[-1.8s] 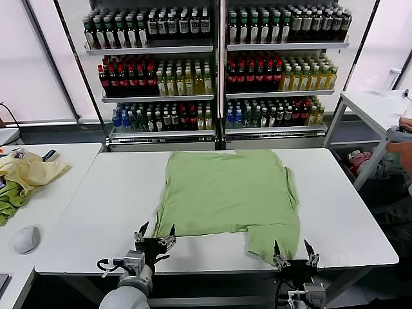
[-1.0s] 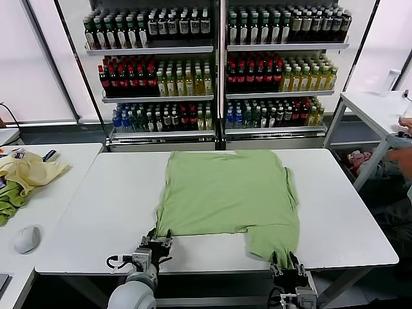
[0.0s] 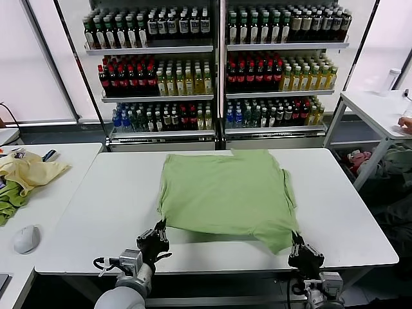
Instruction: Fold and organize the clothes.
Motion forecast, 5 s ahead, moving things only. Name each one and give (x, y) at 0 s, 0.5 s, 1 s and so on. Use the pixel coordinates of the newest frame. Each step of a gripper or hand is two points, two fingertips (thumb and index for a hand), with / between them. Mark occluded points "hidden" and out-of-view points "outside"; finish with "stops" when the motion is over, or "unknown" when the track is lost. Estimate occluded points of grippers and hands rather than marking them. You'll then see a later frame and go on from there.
light green polo shirt: (229, 197) (227, 189) (226, 184) (225, 183) (225, 182) (225, 183) (226, 183) (225, 183) (225, 189) (229, 206) (227, 219)
human hand on the left: outside outside (407, 112)/(384, 125) (405, 112)/(381, 124) (409, 117)/(383, 130) (404, 108)/(377, 131) (405, 111)/(378, 135) (408, 112)/(382, 137) outside outside outside
robot's left gripper: (165, 218)/(167, 218) (168, 207)/(170, 207) (171, 197)/(172, 198) (164, 193)/(169, 195) (151, 193)/(169, 199) (154, 199)/(176, 204) (166, 203)/(175, 205) (167, 206)/(168, 206) (163, 213)/(165, 214) (161, 237)/(163, 238) (146, 241)/(161, 244)
robot's right gripper: (295, 223)/(293, 223) (293, 197)/(291, 197) (286, 184)/(284, 184) (280, 181)/(275, 183) (296, 187)/(277, 191) (301, 202)/(279, 204) (288, 206)/(281, 207) (285, 209)/(282, 209) (293, 216)/(290, 216) (302, 235)/(297, 236) (315, 223)/(293, 228)

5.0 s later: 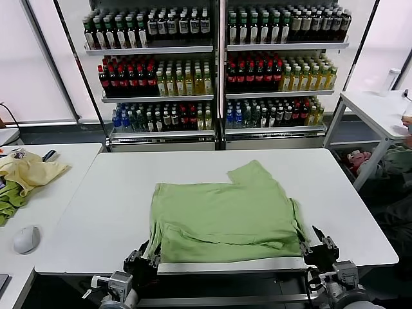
light green polo shirt: (227, 219) (227, 219) (227, 219) (227, 219) (227, 219) (227, 219) (227, 218) (228, 217) (228, 219) (228, 228) (227, 232)
human hand on the left: outside outside (380, 95)/(358, 118) (371, 99)/(354, 122) (372, 101)/(358, 126) (372, 103)/(359, 129) (377, 98)/(364, 124) (391, 94)/(376, 120) (402, 102)/(385, 128) (408, 109)/(386, 133) (406, 118)/(385, 142)
robot's left gripper: (146, 241)/(161, 244) (138, 217)/(164, 222) (144, 190)/(167, 193) (144, 183)/(165, 184) (148, 186)/(169, 187) (157, 189)/(166, 189) (160, 187)/(162, 187) (156, 183)/(158, 183) (156, 192)/(157, 192) (159, 212)/(160, 212) (152, 214)/(164, 215)
robot's right gripper: (315, 223)/(293, 228) (298, 190)/(273, 195) (279, 169)/(257, 172) (273, 164)/(253, 167) (267, 171)/(251, 173) (259, 175)/(255, 176) (259, 169)/(257, 169) (265, 161)/(264, 161) (276, 175)/(275, 175) (284, 199)/(282, 199) (292, 207)/(277, 207)

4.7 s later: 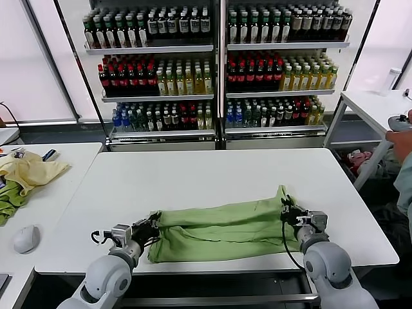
light green polo shirt: (227, 232) (227, 232) (227, 232) (214, 230) (148, 221) (163, 221) (171, 221) (178, 221) stops
human hand on the left: (410, 111)/(386, 135) (404, 122)/(384, 146) (398, 132)/(382, 157) (384, 102)/(359, 129) (393, 71)/(364, 105) outside outside outside (399, 103)/(383, 125) (383, 122)/(365, 142) (384, 124)/(370, 148)
robot's left gripper: (159, 214)/(162, 214) (147, 218)/(166, 219) (147, 228)/(166, 226) (139, 219)/(144, 218) (83, 194)/(85, 194) (126, 188)/(128, 188) (173, 192)/(175, 192) (196, 192)/(205, 191) (180, 194)/(201, 191) (134, 210)/(158, 206) (136, 217)/(158, 213)
robot's right gripper: (285, 204)/(279, 204) (296, 209)/(275, 210) (299, 208)/(274, 209) (303, 205)/(277, 205) (300, 202)/(275, 203) stops

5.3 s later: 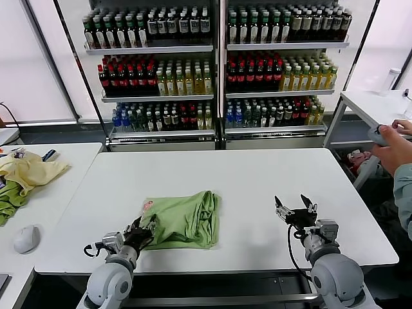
light green polo shirt: (178, 221) (180, 221) (160, 215) (141, 208) (121, 202) (156, 204) (177, 205) (178, 205) (178, 205) (191, 201) (216, 194)
human hand on the left: (381, 127)/(372, 149) (366, 128)/(368, 149) outside outside outside outside outside (411, 108)/(392, 124) (411, 110)/(392, 127) (411, 113)/(394, 127) (411, 115)/(397, 126)
robot's left gripper: (143, 218)/(157, 216) (148, 217)/(150, 216) (118, 204)/(119, 203) (69, 173)/(71, 172) (146, 185)/(147, 184) (210, 190)/(216, 191) (208, 186)/(229, 189) (145, 192)/(171, 191) (122, 202)/(149, 199) (116, 206)/(145, 202) (121, 207)/(149, 204)
robot's right gripper: (300, 198)/(274, 200) (302, 197)/(276, 199) (302, 195)/(276, 197) (301, 194)/(275, 195) (303, 194)/(277, 196) (306, 193)/(279, 194) (284, 191)/(259, 193) (232, 192)/(209, 195) (214, 200)/(202, 202) (219, 197)/(217, 197) (255, 183)/(251, 184)

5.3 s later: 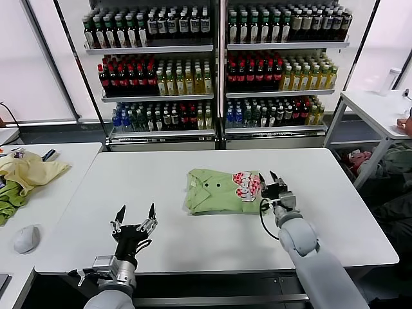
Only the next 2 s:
robot's left gripper: (125, 207)/(153, 205) (132, 210)/(161, 208) (134, 212)/(164, 212) (135, 213)/(166, 214) (135, 214)/(165, 215)
robot's right gripper: (271, 174)/(260, 176) (299, 183)/(273, 188) (304, 193)/(276, 197) (306, 196)/(276, 199) (309, 193)/(279, 196)

